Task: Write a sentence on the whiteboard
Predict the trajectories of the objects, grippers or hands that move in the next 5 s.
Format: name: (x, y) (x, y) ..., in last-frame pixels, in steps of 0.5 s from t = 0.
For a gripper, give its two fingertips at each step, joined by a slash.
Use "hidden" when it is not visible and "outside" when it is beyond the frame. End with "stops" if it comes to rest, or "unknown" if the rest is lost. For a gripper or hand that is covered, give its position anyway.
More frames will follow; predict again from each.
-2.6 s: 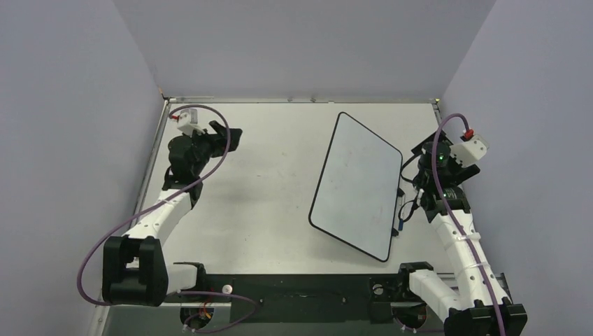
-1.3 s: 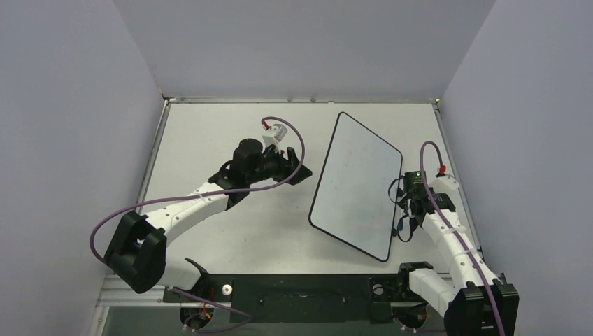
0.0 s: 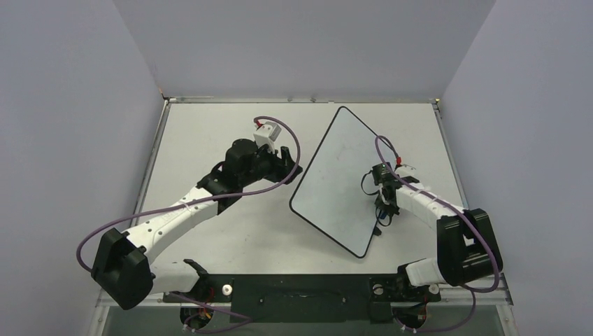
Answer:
black-framed whiteboard: (347, 182) (329, 173) (305, 164) (293, 162) stops
white marker pen: hidden hidden hidden hidden hidden (345, 184) (358, 191) (371, 199) (377, 189) (378, 174) (379, 159)
blue marker cap: hidden hidden hidden hidden hidden (337, 197) (350, 205) (363, 212) (368, 204) (368, 190) (368, 176)
robot's left gripper: (286, 163)/(301, 168) (271, 161)/(288, 167) (257, 163)/(275, 167) (238, 161)/(260, 164) (240, 163)/(261, 165) (245, 164)/(265, 167) (249, 165)/(269, 169) (264, 167)/(282, 173) (291, 172)/(306, 179) (331, 163)/(341, 169) (357, 168)/(365, 174)
robot's right gripper: (385, 209)/(387, 210) (367, 200)/(369, 201) (344, 193)/(346, 193) (331, 190)/(334, 191) (334, 190)/(336, 191) (337, 189)/(343, 192) (343, 191)/(345, 192) (368, 209)/(370, 210) (372, 189)/(375, 190) (374, 167)/(376, 169) (372, 165)/(373, 166)

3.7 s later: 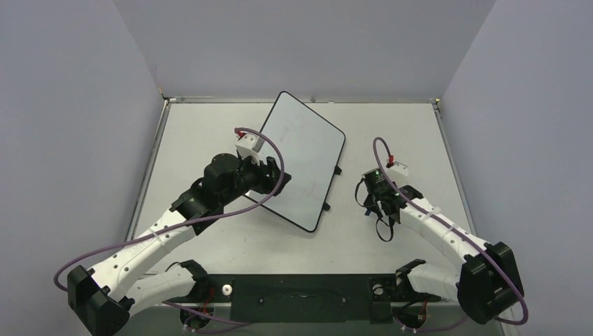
white marker pen: (376, 198) (377, 183) (378, 168) (379, 154) (376, 161) (374, 168) hidden hidden hidden hidden hidden
blue marker cap: (368, 213) (368, 198) (368, 184) (368, 172) (363, 176) (357, 181) hidden hidden hidden hidden hidden
robot's left gripper: (273, 168)/(290, 175) (307, 171)/(321, 177) (344, 163)/(354, 169) (362, 170)/(369, 176) (368, 173)/(369, 174) (362, 180)/(363, 181) (353, 187)/(354, 189) (347, 190)/(348, 193) (344, 183)/(346, 196) (345, 185)/(347, 195) (346, 191)/(347, 194)
robot's right gripper: (372, 204)/(374, 205) (372, 177)/(374, 178) (373, 165)/(375, 166) (371, 165)/(373, 167) (368, 166)/(370, 168) (363, 162)/(382, 173) (353, 173)/(362, 176) (348, 185)/(350, 186) (347, 187)/(349, 187) stops

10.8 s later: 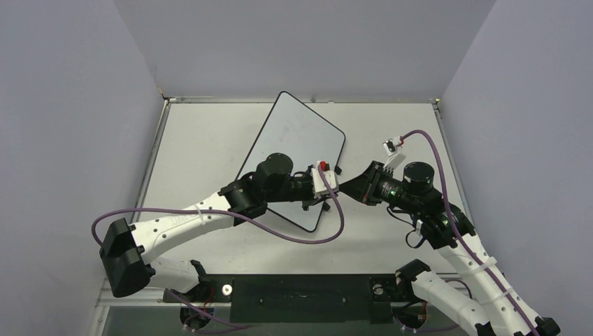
white marker pen: hidden hidden (364, 180) (366, 180) (368, 181) (369, 184) (369, 185) (369, 185) (369, 186) stops
robot's left gripper: (338, 190)/(338, 194) (325, 193)/(326, 196) (296, 193)/(297, 196) (235, 186)/(239, 186) (207, 200)/(210, 199) (210, 201)/(213, 199) (205, 201)/(216, 195) (198, 183)/(209, 178) (217, 156)/(229, 154) (245, 138)/(255, 139) (258, 139)/(267, 140)
robot's right gripper: (339, 186)/(341, 186) (344, 181)/(346, 182) (355, 177)/(357, 178) (357, 177)/(360, 178) (359, 179)/(361, 180) (359, 182)/(361, 183) (359, 183)/(362, 184) (360, 183)/(362, 184) (360, 183)/(362, 184) (360, 186)/(362, 187) (360, 189)/(363, 189)

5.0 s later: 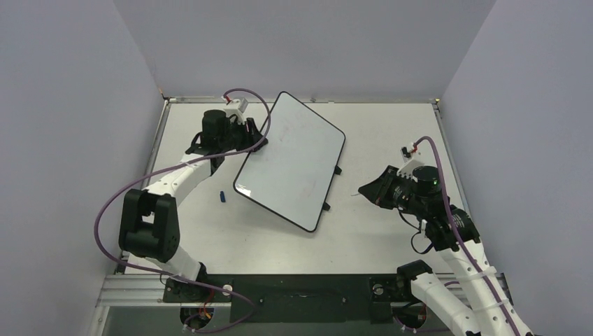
black-framed whiteboard: (293, 162) (296, 160) (316, 163) (314, 167) stops
white marker pen: (371, 190) (371, 190) (371, 194) (362, 193) (337, 188) (299, 180) (278, 175) (278, 173) (279, 170) (280, 167) (282, 164)
robot's left gripper: (258, 139)/(267, 140) (274, 135)/(278, 136) (300, 133)/(304, 136) (298, 138)/(302, 140) stops
robot's right gripper: (360, 189)/(363, 190) (361, 190)/(363, 190) (360, 194)/(362, 194) (355, 191)/(358, 191) (326, 182)/(328, 182) (285, 177)/(287, 176) (264, 173)/(266, 172) (266, 170)/(268, 169) (267, 166)/(270, 165) (269, 161)/(272, 160) (271, 158)/(274, 157)

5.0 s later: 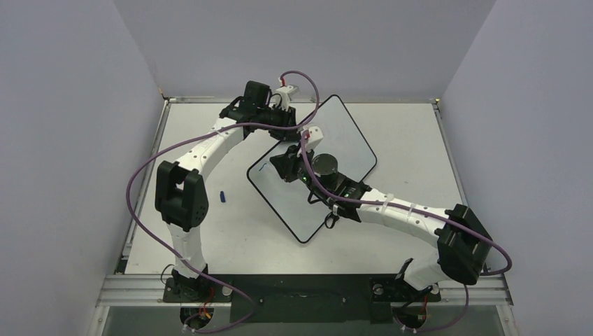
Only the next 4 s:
white marker pen: (282, 163) (276, 170) (278, 175) (282, 181) (288, 187) (283, 183) (281, 181) (285, 171) (298, 168)
robot's right gripper: (271, 158)/(274, 157) (266, 165)/(268, 164) (265, 169)/(268, 168) (272, 178)/(275, 177) (278, 184)/(281, 183) (272, 175)/(275, 173) (270, 177)/(273, 176) (275, 166)/(278, 165) (284, 165)/(287, 163)

